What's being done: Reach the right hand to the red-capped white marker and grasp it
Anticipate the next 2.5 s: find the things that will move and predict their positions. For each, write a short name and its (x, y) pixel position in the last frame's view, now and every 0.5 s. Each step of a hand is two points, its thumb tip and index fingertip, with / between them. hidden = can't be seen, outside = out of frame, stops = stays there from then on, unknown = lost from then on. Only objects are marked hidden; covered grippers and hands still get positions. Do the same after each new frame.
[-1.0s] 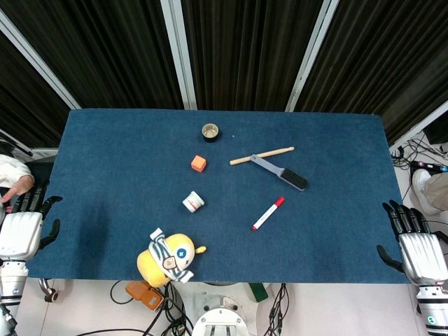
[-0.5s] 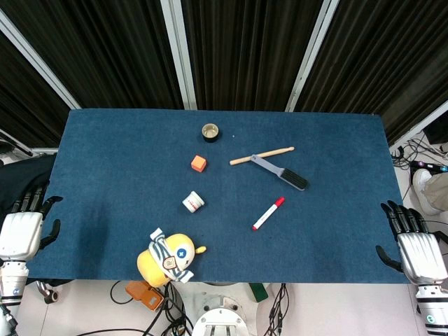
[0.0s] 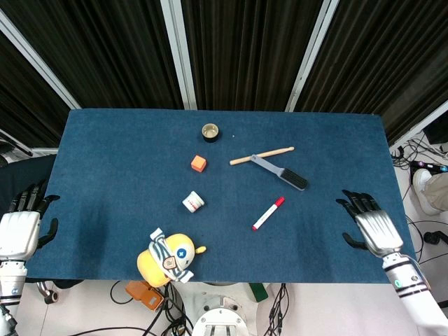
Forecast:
right robot hand: (344, 234)/(337, 200) (294, 216)/(283, 194) (276, 219)/(267, 202) (273, 223)/(265, 210) (271, 221)/(266, 211) (270, 211)/(267, 202)

